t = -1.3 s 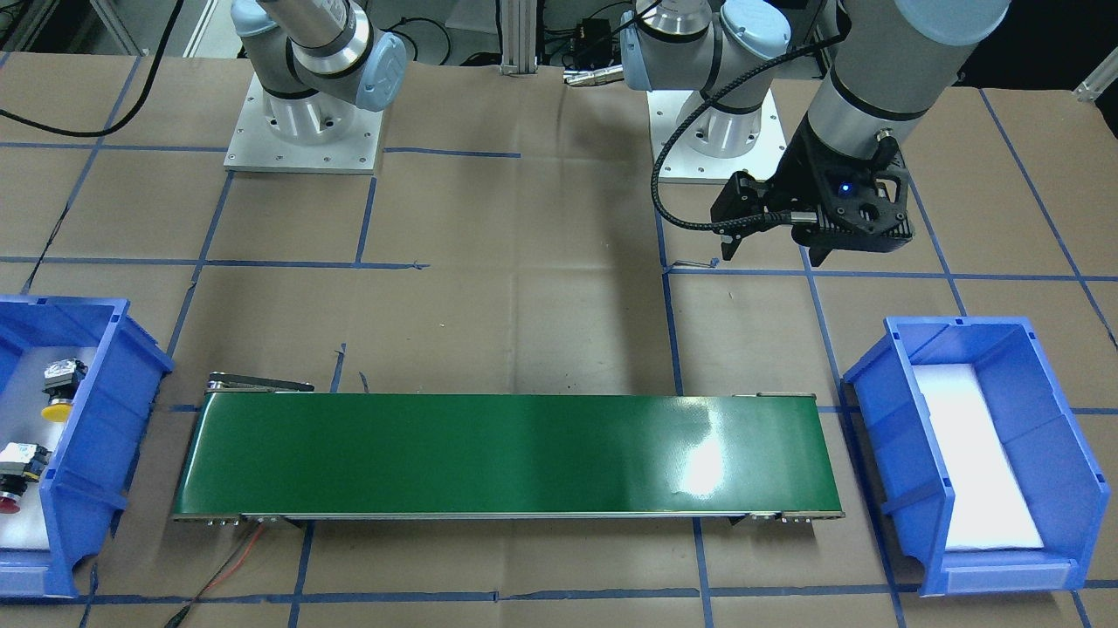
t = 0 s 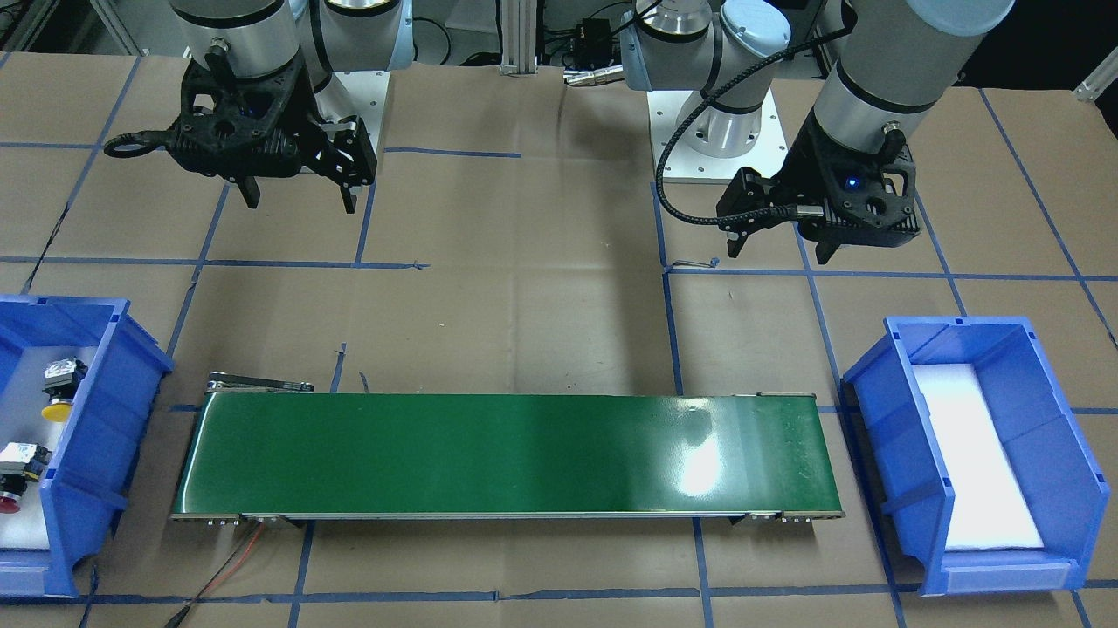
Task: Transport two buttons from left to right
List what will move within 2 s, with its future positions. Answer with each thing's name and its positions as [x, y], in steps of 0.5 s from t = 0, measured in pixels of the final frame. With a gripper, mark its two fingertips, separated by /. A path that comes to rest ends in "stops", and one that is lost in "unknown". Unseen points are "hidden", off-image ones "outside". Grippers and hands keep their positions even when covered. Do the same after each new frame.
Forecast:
robot's right gripper: [348, 211]/[260, 207] [358, 197]/[272, 196] stops

